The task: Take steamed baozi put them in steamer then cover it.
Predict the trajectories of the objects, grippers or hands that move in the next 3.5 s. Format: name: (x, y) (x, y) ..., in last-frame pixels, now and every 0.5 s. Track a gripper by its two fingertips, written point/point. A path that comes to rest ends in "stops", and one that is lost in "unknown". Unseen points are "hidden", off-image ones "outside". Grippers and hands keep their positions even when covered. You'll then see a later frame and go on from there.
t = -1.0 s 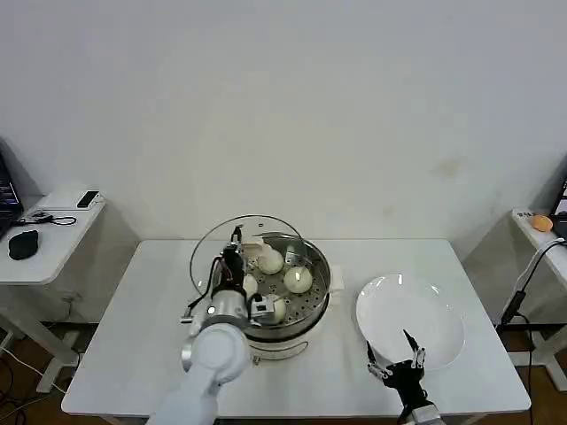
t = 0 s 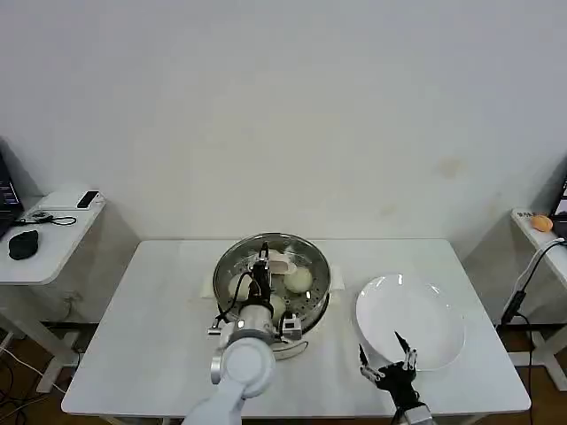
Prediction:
robot's left gripper: (271, 248)/(271, 248) (272, 248)/(272, 248) (270, 238)/(274, 261) (267, 240)/(271, 264) (255, 243)/(263, 267) (186, 256)/(214, 276) (131, 303)/(170, 307) (123, 326)/(161, 325)

